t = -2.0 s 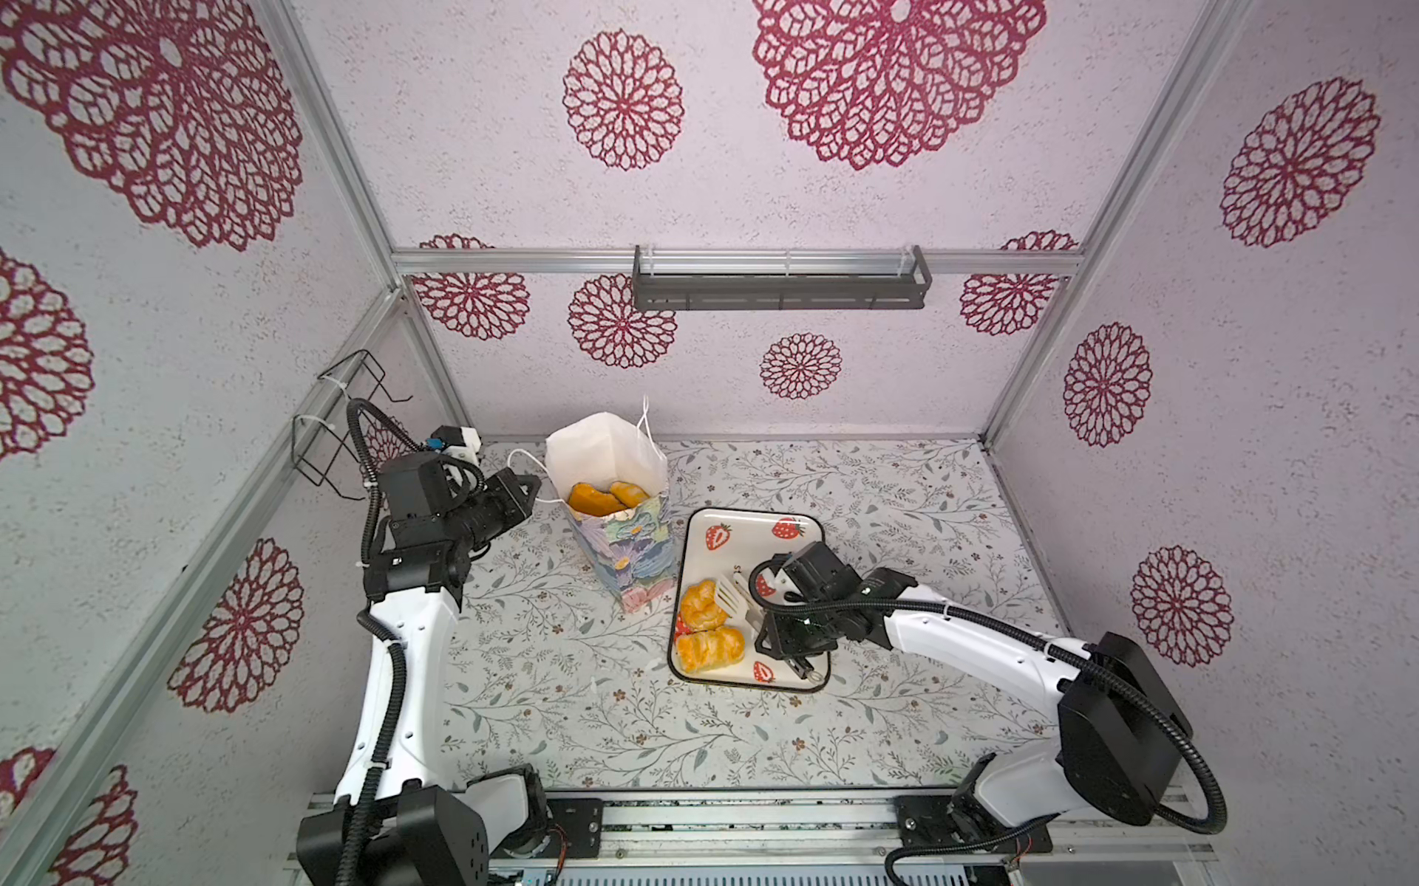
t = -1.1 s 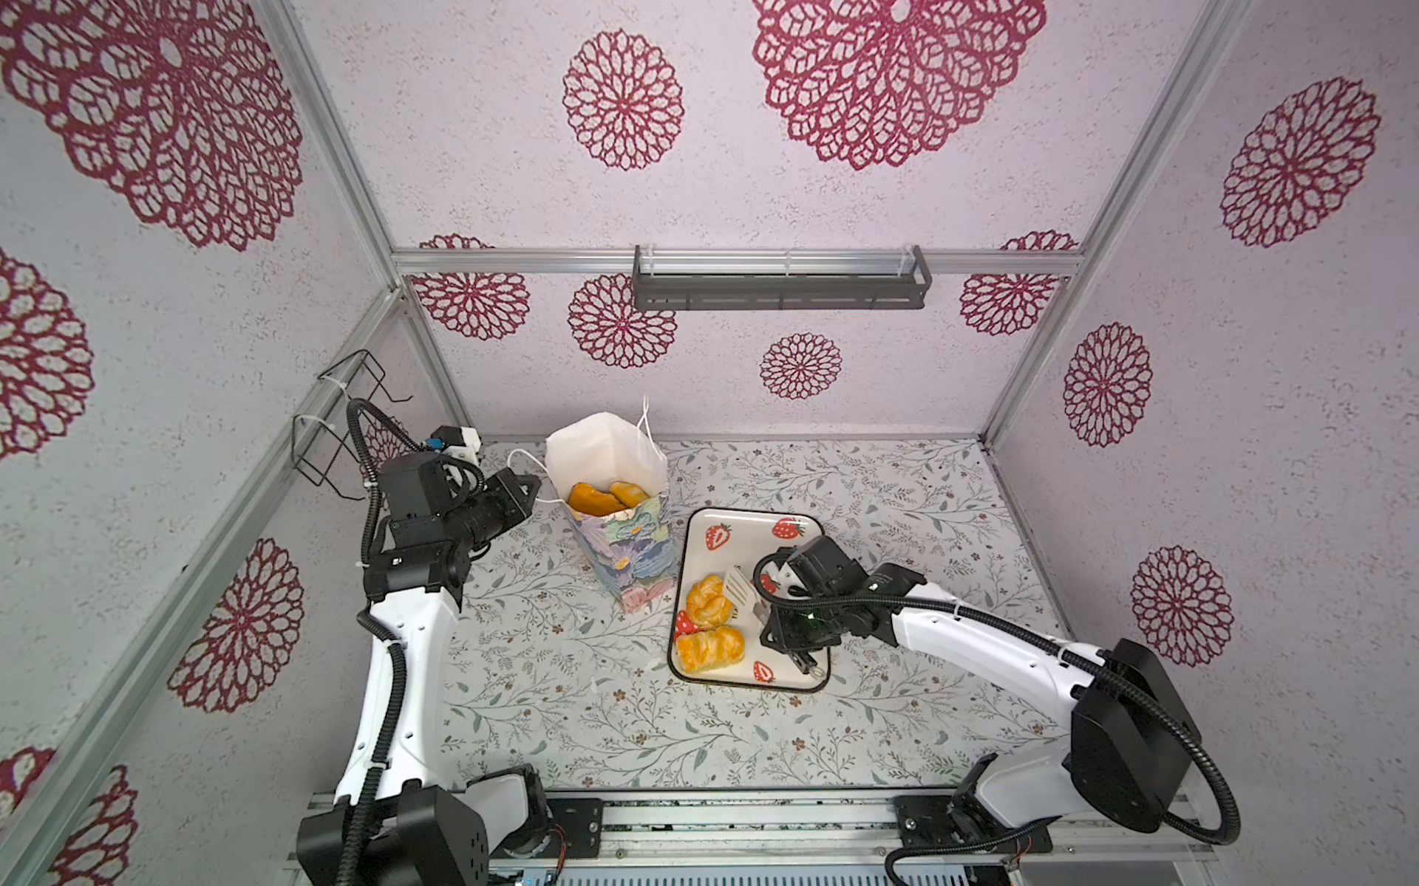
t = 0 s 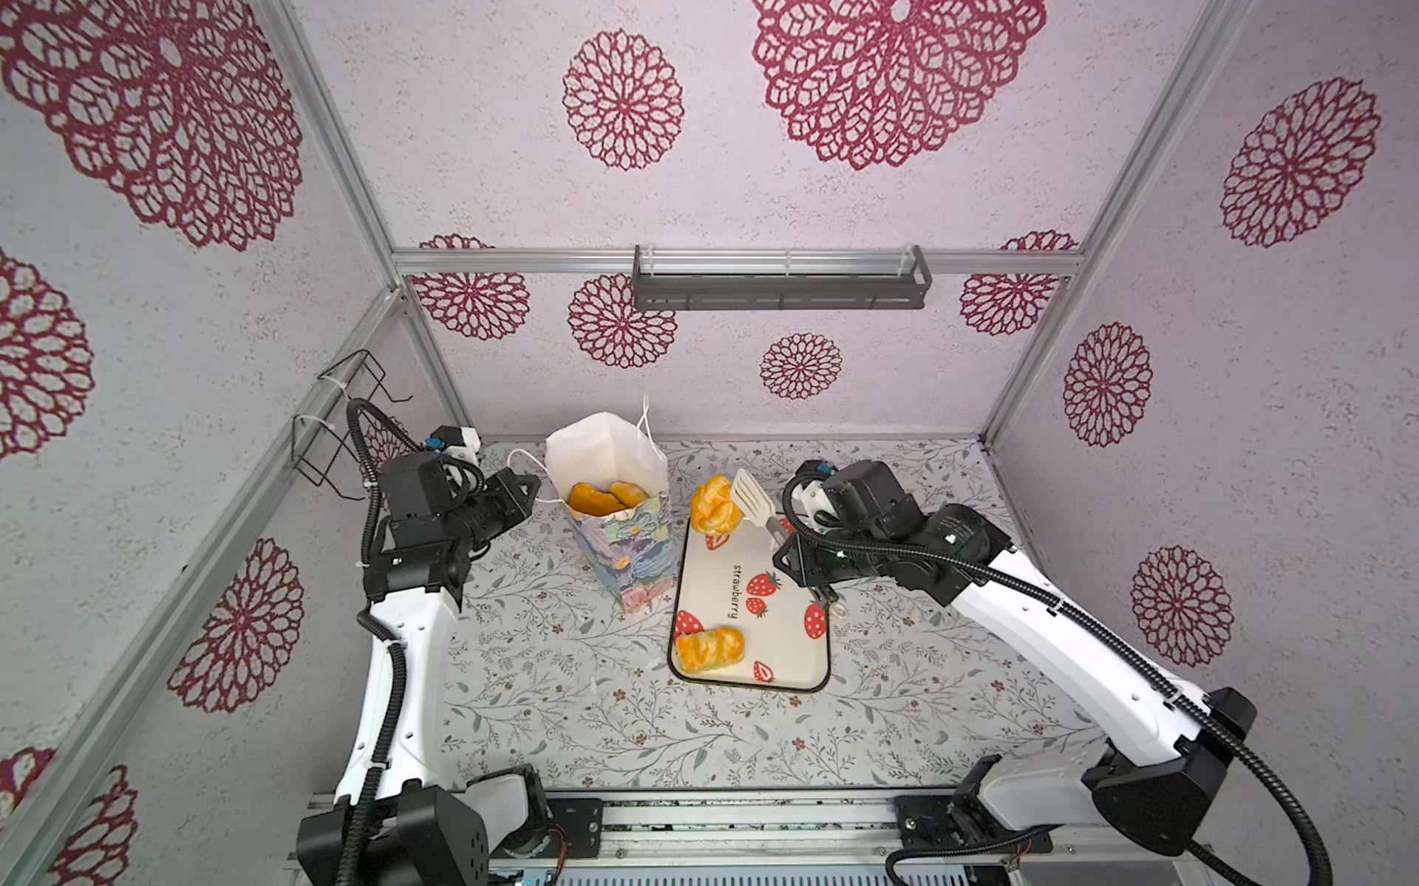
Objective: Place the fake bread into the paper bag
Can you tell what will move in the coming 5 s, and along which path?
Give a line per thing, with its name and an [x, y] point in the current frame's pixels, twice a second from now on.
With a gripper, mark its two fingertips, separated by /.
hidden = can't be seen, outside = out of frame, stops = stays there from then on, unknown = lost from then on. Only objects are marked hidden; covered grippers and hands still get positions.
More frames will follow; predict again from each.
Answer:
round golden bread roll: [714, 505] [705, 465] [675, 455] [648, 455] [627, 458] [620, 460] hidden hidden hidden hidden hidden
white slotted tongs: [772, 523] [767, 487] [741, 475] [714, 473] [693, 474] [685, 475] [682, 476] [689, 483] [729, 521] [755, 577] [766, 615]
robot's right gripper: [776, 561]/[787, 559] [773, 526]/[784, 524] [747, 513]/[758, 510] [717, 512]/[728, 509] [698, 510]/[708, 508] [688, 512]/[699, 510] [684, 513]/[701, 509] [694, 521]/[712, 517] [735, 562]/[754, 557] [764, 618]/[784, 613] [777, 658]/[797, 655]

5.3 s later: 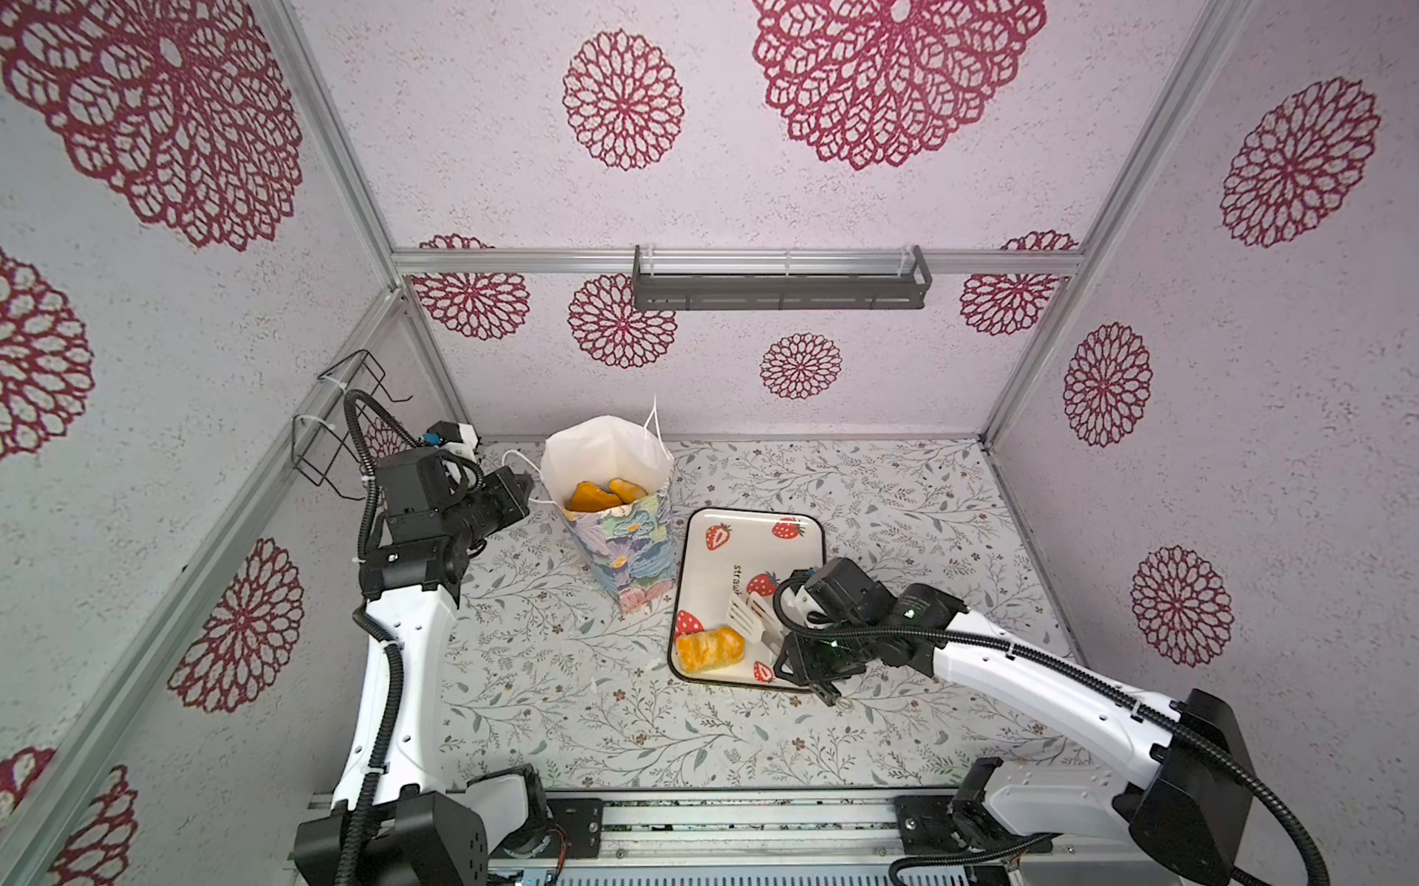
long twisted bread: [709, 649] [709, 649] [709, 649] [709, 649] [713, 638] [728, 595] [719, 540] [697, 497] [667, 471] [638, 451] [615, 458]
white slotted tongs: [774, 640] [776, 658] [774, 660] [776, 662] [779, 652] [793, 614] [788, 561] [772, 519] [746, 491] [719, 470] [695, 474]
robot's right gripper: [775, 673]/[795, 671] [778, 690]/[798, 688] [775, 693]/[794, 691] [777, 699]/[795, 697] [780, 692]/[791, 691] [795, 649]/[806, 649] [797, 593]/[808, 592] [781, 549]/[792, 547] [760, 520]/[771, 517] [721, 507]/[733, 504] [701, 512]/[711, 509]

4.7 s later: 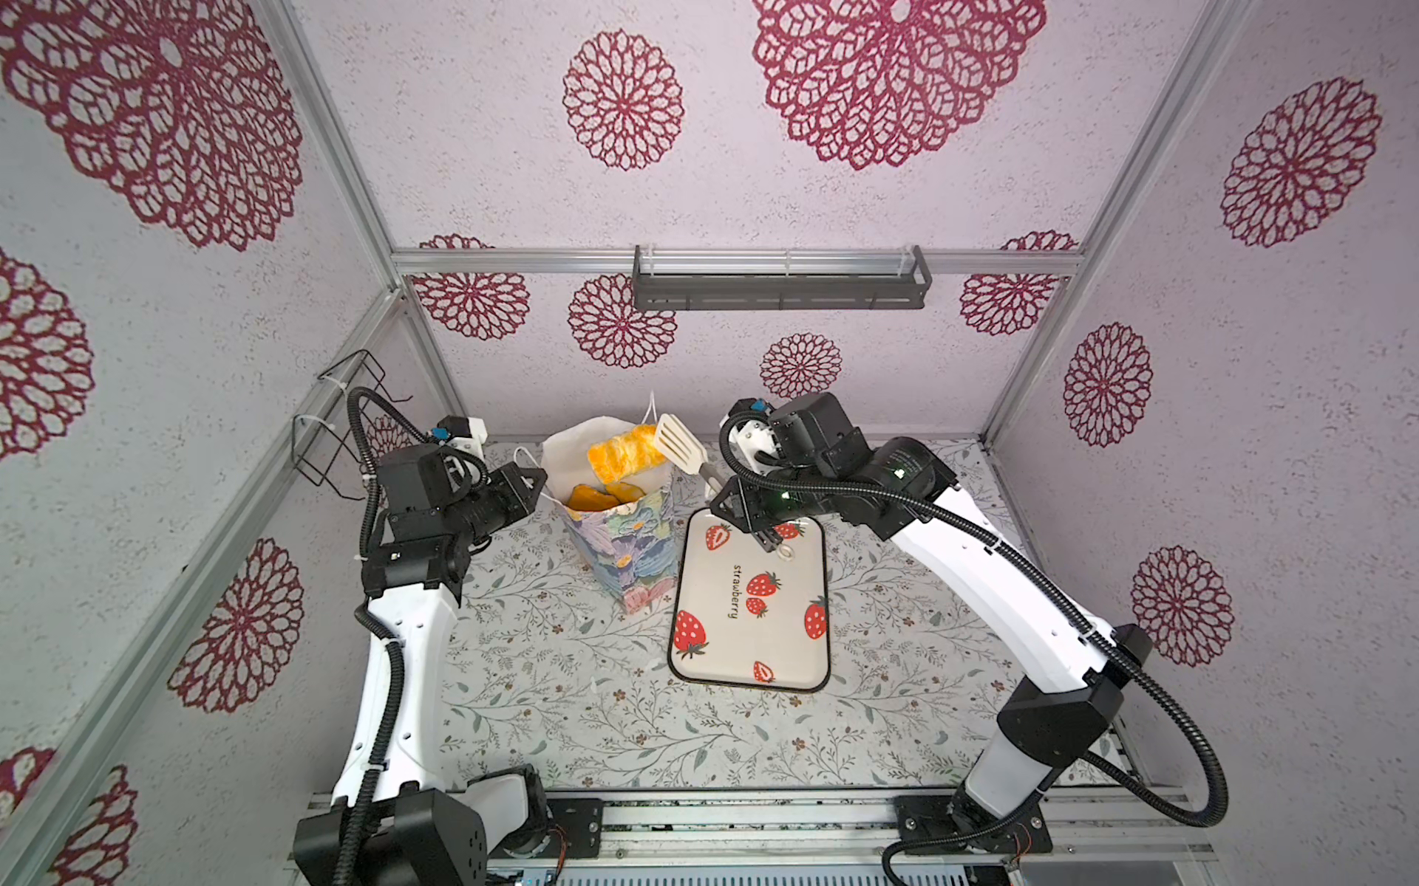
long twisted bread: [627, 454] [607, 461] [599, 470] hidden hidden hidden hidden hidden hidden hidden hidden
white slotted tongs: [707, 472] [687, 476] [676, 478] [686, 469] [712, 459] [797, 457] [867, 468] [896, 493] [894, 517] [886, 530] [876, 541]
robot's left gripper: [543, 475]/[545, 473] [543, 475]/[545, 474] [542, 475]/[545, 474] [536, 478]/[547, 472] [523, 486]/[562, 467] [517, 492]/[568, 471] [517, 527]/[570, 505] [513, 595]/[564, 567] [519, 596]/[576, 575] [523, 579]/[582, 563] [523, 584]/[583, 571]
robot's right gripper: [713, 508]/[724, 505] [694, 511]/[704, 509] [679, 511]/[694, 507] [676, 506]/[694, 501] [711, 495]/[729, 491] [798, 492]/[816, 491] [862, 501]/[878, 505] [885, 518]/[900, 525] [878, 537]/[892, 546] [876, 548]/[890, 556] [867, 557]/[885, 562]

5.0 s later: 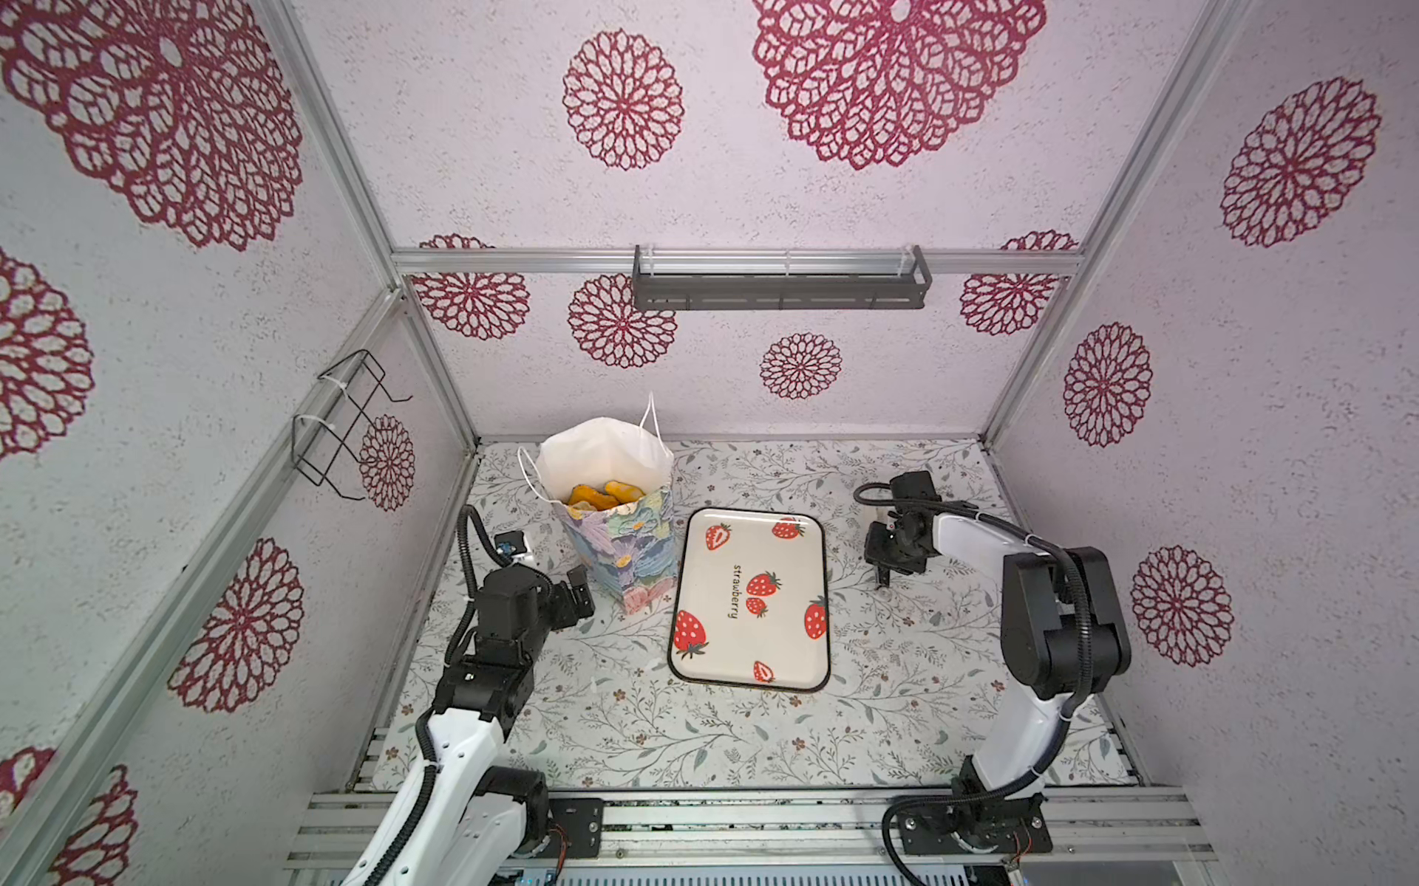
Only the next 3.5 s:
robot's left gripper: [523, 583]/[583, 569] [523, 584]/[583, 572] [517, 577]/[579, 569] [497, 563]/[557, 551] [487, 566]/[543, 553] [496, 554]/[550, 544] stops
robot's right gripper: [868, 556]/[886, 562] [855, 561]/[892, 569] [862, 548]/[914, 558] [892, 546]/[948, 558] [910, 559]/[969, 568] stops

